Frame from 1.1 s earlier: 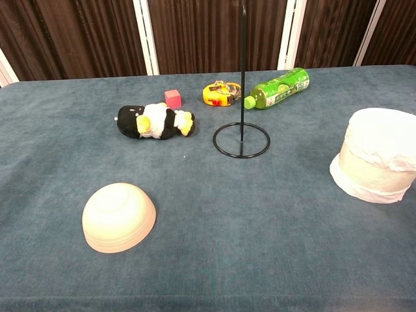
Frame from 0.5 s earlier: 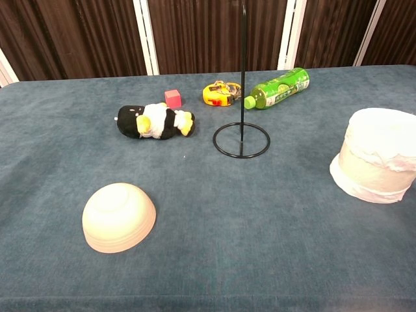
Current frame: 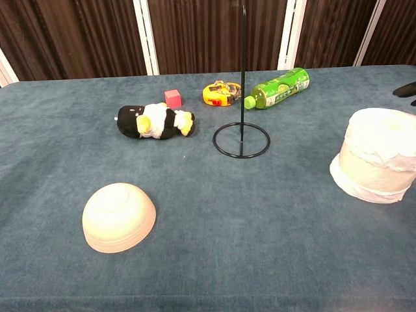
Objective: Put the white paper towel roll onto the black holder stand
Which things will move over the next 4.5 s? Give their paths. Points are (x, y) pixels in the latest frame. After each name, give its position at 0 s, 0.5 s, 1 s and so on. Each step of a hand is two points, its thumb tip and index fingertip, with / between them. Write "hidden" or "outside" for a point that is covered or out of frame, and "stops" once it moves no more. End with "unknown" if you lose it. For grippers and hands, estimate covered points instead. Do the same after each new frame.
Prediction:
white paper towel roll: (376, 155) (376, 155) (379, 130) (383, 87) hidden hidden (247, 3) (249, 30) (251, 118) (251, 118)
black hand: (411, 104)/(393, 93) (402, 159)/(372, 106) (404, 112)/(378, 81) (415, 49)/(392, 29) outside outside outside outside outside (402, 43)/(383, 33)

